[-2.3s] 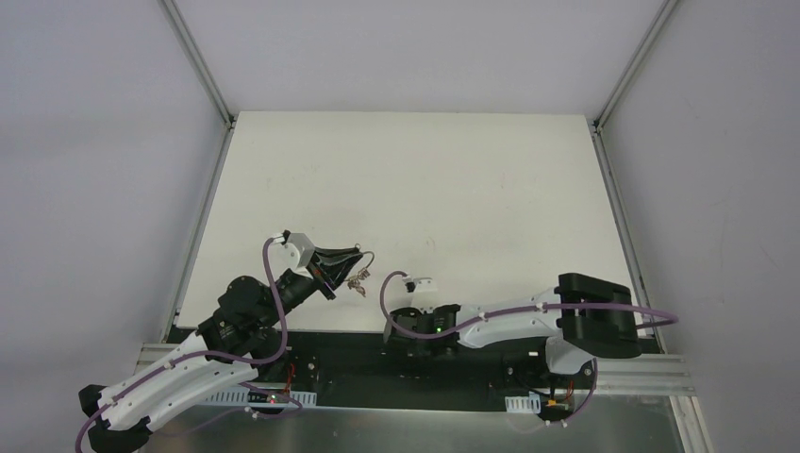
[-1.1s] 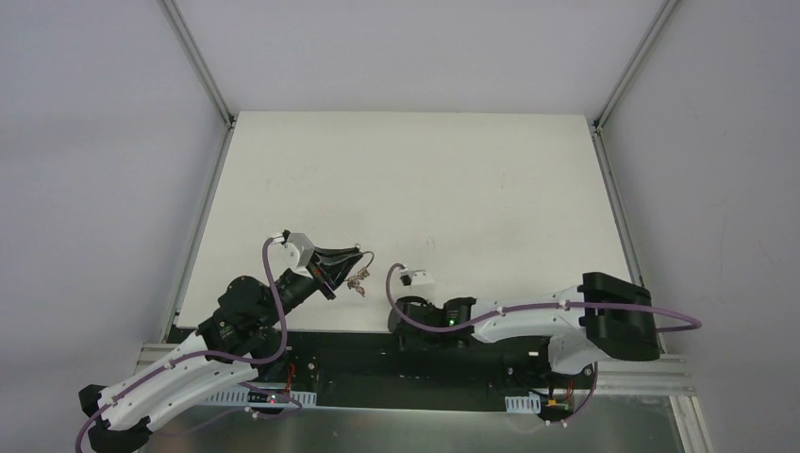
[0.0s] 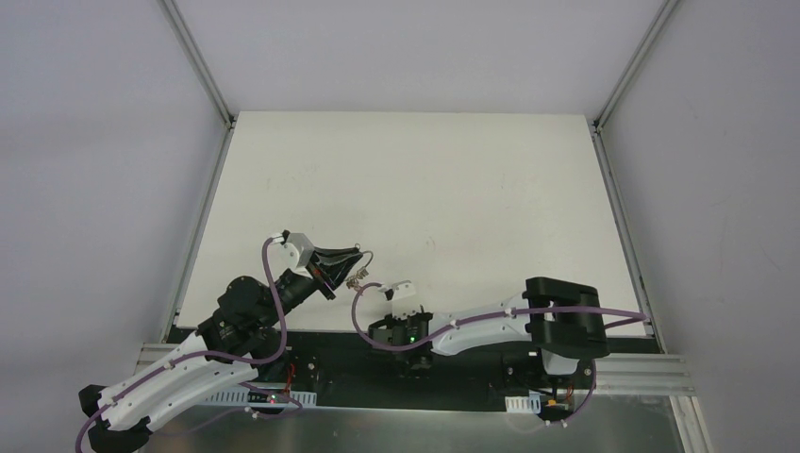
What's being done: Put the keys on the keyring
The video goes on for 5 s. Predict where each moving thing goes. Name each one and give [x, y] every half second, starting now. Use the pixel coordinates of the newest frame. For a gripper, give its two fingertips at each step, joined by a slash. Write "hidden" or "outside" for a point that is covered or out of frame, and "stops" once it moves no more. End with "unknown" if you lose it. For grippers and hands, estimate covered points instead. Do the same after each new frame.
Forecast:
robot's right gripper: [404, 342]/[416, 338] [410, 341]/[411, 340] [409, 333]/[409, 333] [405, 328]/[409, 327] [396, 342]/[410, 339] [394, 342]/[411, 338] [398, 342]/[419, 340] [408, 342]/[418, 341] [412, 342]/[412, 342] [410, 324]/[410, 324] [411, 320]/[421, 319]

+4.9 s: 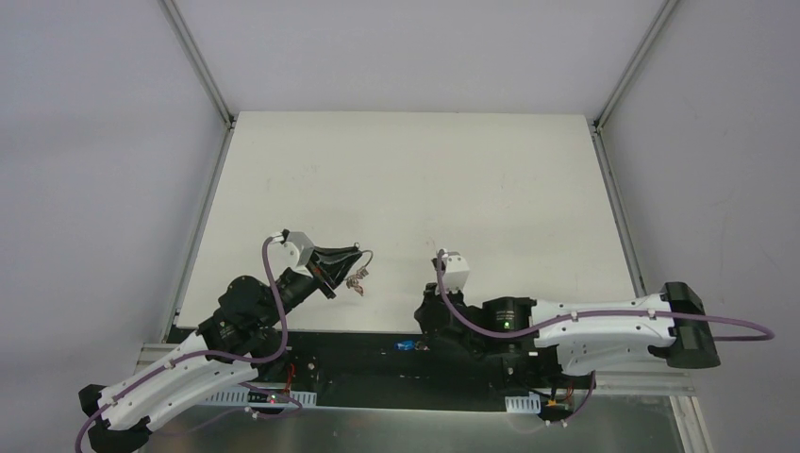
wire keyring with keys: [359, 270] [359, 270] [359, 270] [360, 270] [360, 270] [361, 270] [361, 270] [361, 270] [364, 273] [367, 277] [371, 282]
blue-headed key: [410, 345] hidden hidden hidden hidden hidden hidden hidden hidden [391, 292] [380, 282]
robot's left gripper: [358, 248]/[360, 249] [358, 248]/[359, 249] [358, 248]/[360, 249] [359, 248]/[360, 249] [359, 248]/[361, 249] [360, 248]/[361, 249] [360, 248]/[361, 249] [360, 248]/[361, 249] [362, 250]/[363, 251] [367, 256]/[368, 257] [371, 261]/[372, 263]
robot's right gripper: [416, 313]/[417, 313] [404, 341]/[418, 338] [397, 344]/[415, 341] [402, 344]/[425, 342] [405, 343]/[405, 343] [409, 337]/[409, 337] [414, 323]/[414, 323] [427, 285]/[427, 285] [418, 277]/[418, 277] [394, 284]/[394, 284] [382, 270]/[382, 270]

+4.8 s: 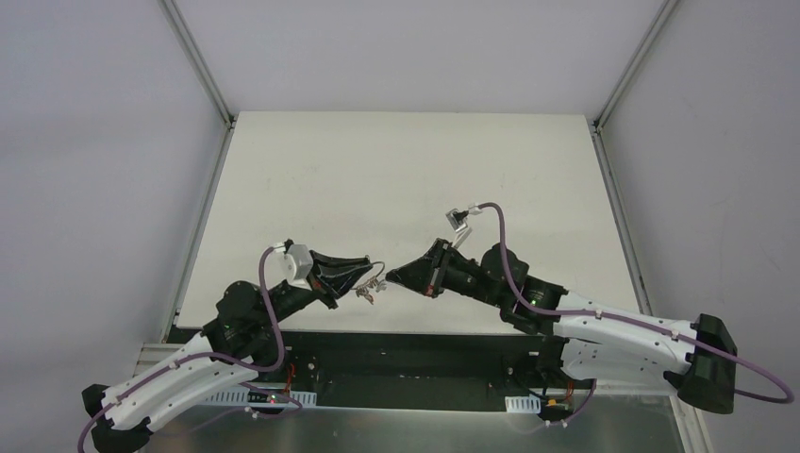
wire keyring with keys: [371, 280] [371, 284] [371, 285] [370, 285] [369, 283] [369, 281] [369, 279] [371, 277] [374, 274] [378, 272] [380, 266]
blue-headed key: [382, 284] [374, 279] [371, 282] [370, 280] [369, 277] [368, 275] [366, 273] [366, 270] [369, 266] [372, 262] [382, 260]
robot's right gripper: [386, 274]/[386, 274] [378, 266]/[378, 266] [377, 267]/[377, 267] [375, 267]/[375, 267] [376, 266]/[376, 266] [372, 263]/[372, 263] [373, 259]/[373, 259] [365, 247]/[365, 247] [366, 248]/[366, 248] [373, 243]/[373, 243] [388, 244]/[388, 244]

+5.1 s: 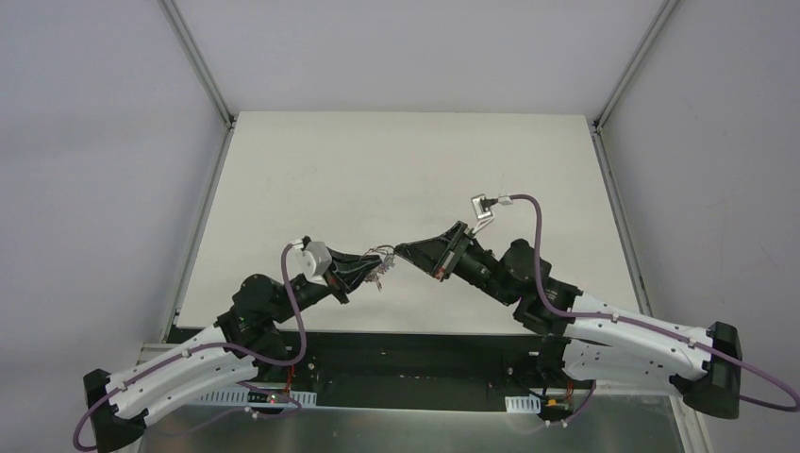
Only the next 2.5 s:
wire keyring with keys: [380, 264] [384, 253] [400, 251] hidden hidden [419, 245]
blue-headed key: [386, 259] [379, 244] hidden hidden hidden hidden
robot's left gripper: [379, 255]/[380, 256] [385, 243]/[386, 244] [407, 232]/[408, 233] [424, 216]/[428, 218] [443, 203]/[461, 216] [437, 196]/[471, 221]
robot's right gripper: [396, 246]/[396, 246] [435, 248]/[441, 251] [446, 265]/[459, 270] [461, 273]/[477, 278] [481, 272]/[498, 278] [475, 262]/[508, 269]

